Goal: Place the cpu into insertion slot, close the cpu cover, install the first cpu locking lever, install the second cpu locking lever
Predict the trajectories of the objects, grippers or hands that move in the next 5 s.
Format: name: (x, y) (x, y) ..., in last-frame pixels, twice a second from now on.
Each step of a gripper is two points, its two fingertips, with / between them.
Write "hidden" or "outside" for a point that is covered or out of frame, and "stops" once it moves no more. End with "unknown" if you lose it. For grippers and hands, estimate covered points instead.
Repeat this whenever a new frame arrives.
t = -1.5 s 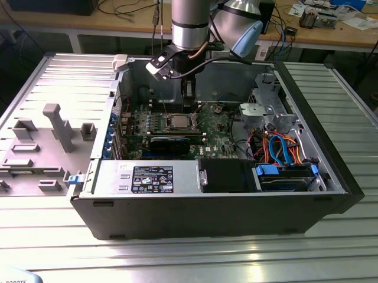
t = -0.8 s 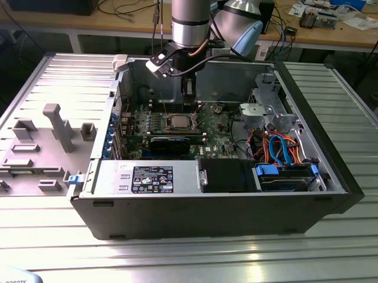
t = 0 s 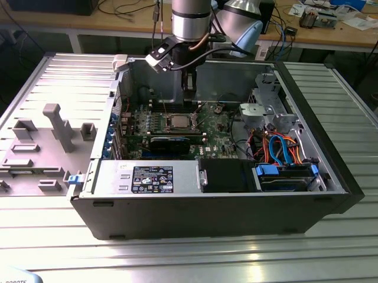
gripper: (187, 107)/(187, 107) (188, 107)/(188, 107) (188, 107)/(188, 106) (188, 104)/(188, 104) (189, 104)/(189, 104) (190, 104)/(190, 104) (192, 104)/(192, 104) (195, 104)/(195, 104) (196, 104)/(196, 104) (198, 104)/(198, 104) (200, 104)/(200, 104)

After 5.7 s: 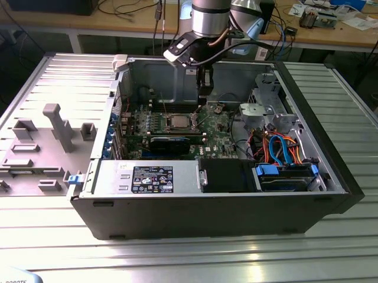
gripper: (201, 104)/(201, 104) (203, 104)/(203, 104) (204, 104)/(204, 104) (205, 104)/(205, 104) (206, 104)/(206, 104) (208, 104)/(208, 104) (212, 105)/(212, 105) (214, 105)/(214, 105) (215, 106)/(215, 106) stops

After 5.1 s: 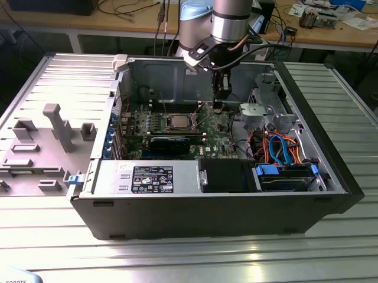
gripper: (217, 108)/(217, 108) (217, 109)/(217, 109) (216, 111)/(216, 111) (216, 112)/(216, 111) (215, 112)/(215, 112) (214, 111)/(214, 111) (213, 111)/(213, 111) (213, 111)/(213, 111) (212, 111)/(212, 111) stops

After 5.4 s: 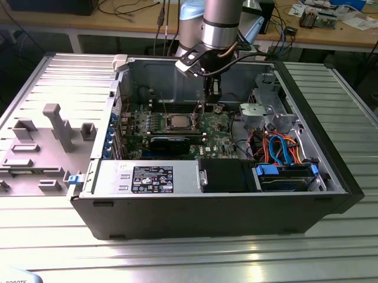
metal CPU socket cover: (197, 114) (197, 114) (196, 113) (196, 113) (195, 113) (194, 113) (192, 114) (187, 117) (182, 121) stops
gripper: (208, 111)/(208, 111) (207, 111)/(207, 111) (206, 111)/(206, 111) (205, 111)/(205, 111) (203, 111)/(203, 111) (202, 111)/(202, 111) (201, 111)/(201, 111) (200, 111)/(200, 111) (198, 111)/(198, 111) stops

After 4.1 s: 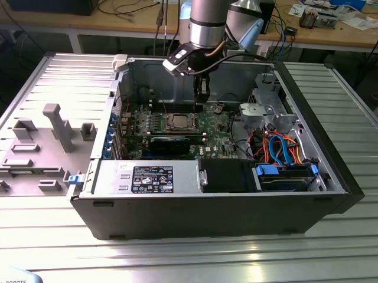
gripper: (198, 111)/(198, 111) (197, 111)/(197, 111) (195, 111)/(195, 111) (194, 111)/(194, 111) (194, 111)/(194, 111) (194, 111)/(194, 111) (192, 111)/(192, 111) (189, 112)/(189, 112) (188, 113)/(188, 112) (184, 113)/(184, 113) (180, 115)/(180, 115)

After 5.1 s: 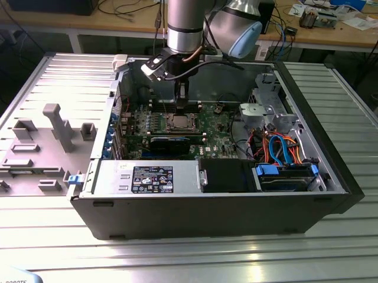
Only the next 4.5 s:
gripper: (179, 115)/(179, 115) (173, 120)/(173, 119) (172, 121)/(172, 121) (172, 122)/(172, 122) (172, 122)/(172, 122) (172, 121)/(172, 121) (175, 121)/(175, 121) (179, 121)/(179, 121) stops

